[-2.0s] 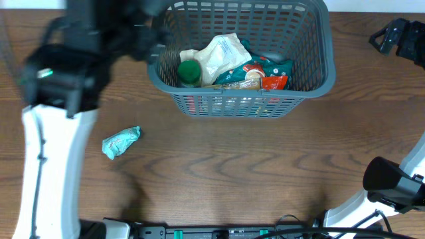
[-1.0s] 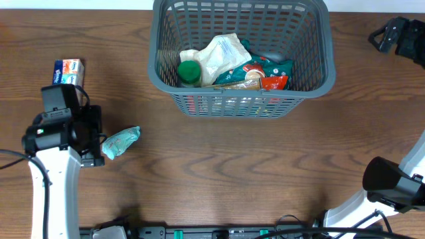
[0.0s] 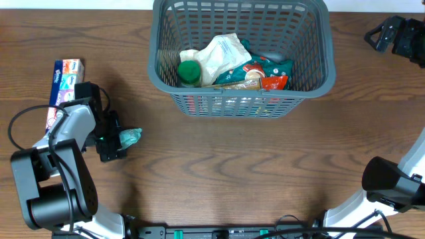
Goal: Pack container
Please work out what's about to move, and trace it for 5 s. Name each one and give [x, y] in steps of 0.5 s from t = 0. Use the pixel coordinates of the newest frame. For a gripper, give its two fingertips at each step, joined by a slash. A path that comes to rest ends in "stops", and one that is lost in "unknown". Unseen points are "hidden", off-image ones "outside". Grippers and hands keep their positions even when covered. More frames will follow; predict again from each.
teal wipes packet: [123, 141] [124, 137] [109, 105] [120, 56] [149, 36] [177, 44] [205, 51] stops
robot's left gripper: [123, 157]/[116, 130] [123, 142]/[122, 136] [105, 106]/[108, 100] [102, 40]/[108, 39] [180, 8]/[185, 12] [210, 34]/[212, 38] [199, 37]/[215, 63] outside/[185, 27] [4, 53]/[53, 41] [17, 75]/[53, 65] [51, 91]/[82, 90]
robot's right gripper: [373, 38]/[412, 50] [373, 37]/[411, 50] [373, 37]/[412, 50] [374, 36]/[412, 49] [373, 37]/[411, 50] [373, 37]/[411, 50] [373, 37]/[411, 50] [374, 35]/[412, 48] [375, 34]/[413, 46] [377, 28]/[416, 40] [378, 27]/[417, 40]

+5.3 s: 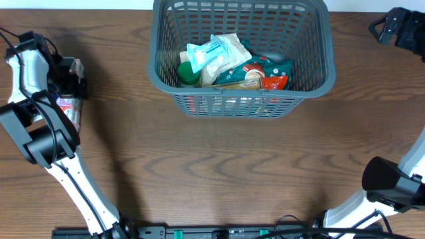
long Kleenex tissue multipack: [64, 102] [73, 89] [88, 70] [154, 44] [242, 33] [236, 56] [233, 67] stops
robot's left gripper: [58, 99]/[87, 98] [70, 100]/[76, 99] [76, 40]/[84, 39] [219, 4]/[223, 15] [243, 35]/[245, 44] [235, 40]/[241, 64] [221, 10]/[236, 45] [87, 14]/[132, 26] [80, 54]/[124, 59] [94, 101]/[134, 107] [93, 118]/[132, 122]
robot's right gripper: [378, 27]/[417, 40] [377, 30]/[416, 43] [377, 33]/[416, 46] [376, 35]/[415, 48] [374, 40]/[413, 53] [375, 40]/[414, 53] [377, 38]/[416, 50] [349, 4]/[391, 6] [345, 51]/[388, 57] [339, 80]/[382, 86] [322, 117]/[362, 118]

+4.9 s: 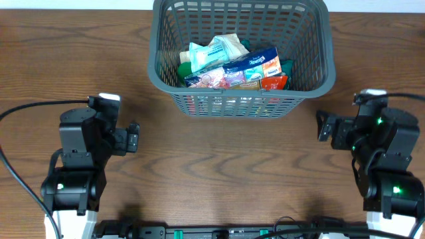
robot's left gripper: [93, 118]/[132, 122] [92, 118]/[131, 121] [94, 118]/[132, 122] [94, 118]/[132, 122] [94, 118]/[132, 122] [94, 118]/[132, 122] [94, 118]/[132, 122] [104, 122]/[144, 128] [99, 126]/[138, 127] [101, 135]/[138, 135] [105, 135]/[142, 136]
robot's right gripper: [323, 113]/[363, 116] [320, 125]/[359, 126] [320, 128]/[360, 128] [305, 134]/[347, 127] [294, 135]/[330, 131] stops

